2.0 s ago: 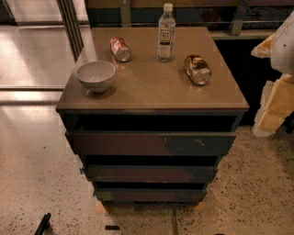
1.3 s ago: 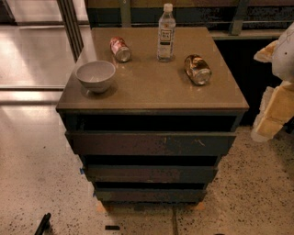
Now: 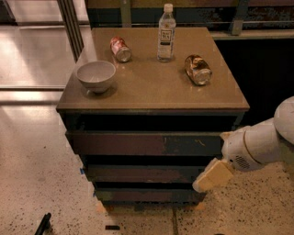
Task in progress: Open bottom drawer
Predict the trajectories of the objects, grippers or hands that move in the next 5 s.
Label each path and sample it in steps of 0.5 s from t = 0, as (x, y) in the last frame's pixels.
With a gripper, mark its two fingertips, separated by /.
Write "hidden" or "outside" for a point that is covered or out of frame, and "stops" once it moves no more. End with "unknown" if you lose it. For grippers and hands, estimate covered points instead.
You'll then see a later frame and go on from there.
robot gripper with yellow fingers: (196, 187)/(220, 135) (196, 176)/(213, 145) (194, 181)/(207, 161) (192, 193)/(202, 180) (190, 206)/(198, 200) (183, 231)/(190, 225) (175, 230)/(182, 225) (178, 230)/(184, 227) (180, 226)/(186, 223) stops

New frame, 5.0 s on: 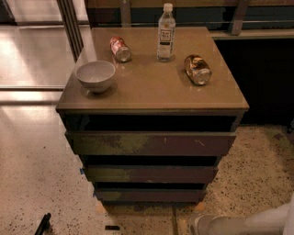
robot gripper with yellow fingers: (180, 224)/(186, 221) (178, 221)/(183, 218) (173, 208)/(178, 206) (171, 198)/(175, 196) (169, 194)/(174, 193) (169, 195)/(173, 194) (174, 190)/(178, 189) (176, 187)/(181, 186) (179, 184)/(183, 184) stops

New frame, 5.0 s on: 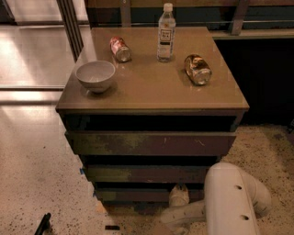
dark grey drawer: (150, 192) (150, 192) (150, 193) (150, 194) (150, 195) (150, 196) stops
robot gripper with yellow fingers: (178, 185)/(183, 185) (178, 185)/(184, 185) (181, 186)/(186, 186) (184, 187)/(189, 187) (185, 189)/(190, 189) (188, 191)/(192, 191) (195, 196)/(199, 197) (195, 202)/(199, 201) (195, 201)/(199, 201) (192, 190)/(196, 190) (190, 187)/(194, 187)

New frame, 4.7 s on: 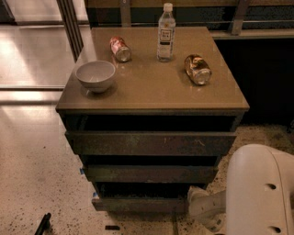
dark grey drawer: (150, 198) (150, 198) (150, 198) (150, 198) (150, 198) (150, 199) (150, 200) (150, 201) (150, 205) (150, 208) (150, 209)
robot gripper with yellow fingers: (191, 187)/(195, 187) (190, 187)/(194, 188) (186, 187)/(190, 187) (182, 187)/(186, 187) (181, 190)/(186, 190) (183, 193)/(188, 193) (182, 194)/(187, 193) (182, 196)/(186, 196) (184, 203)/(188, 202) (185, 208)/(190, 207) (187, 209)/(191, 208)

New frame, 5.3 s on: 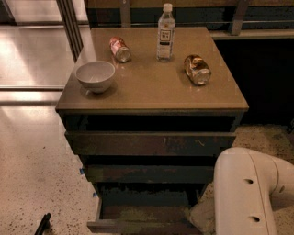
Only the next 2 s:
robot gripper with yellow fingers: (185, 211)/(189, 210) (191, 214)/(195, 215) (192, 214)/(196, 214) (191, 211)/(194, 211) (189, 208)/(193, 208)

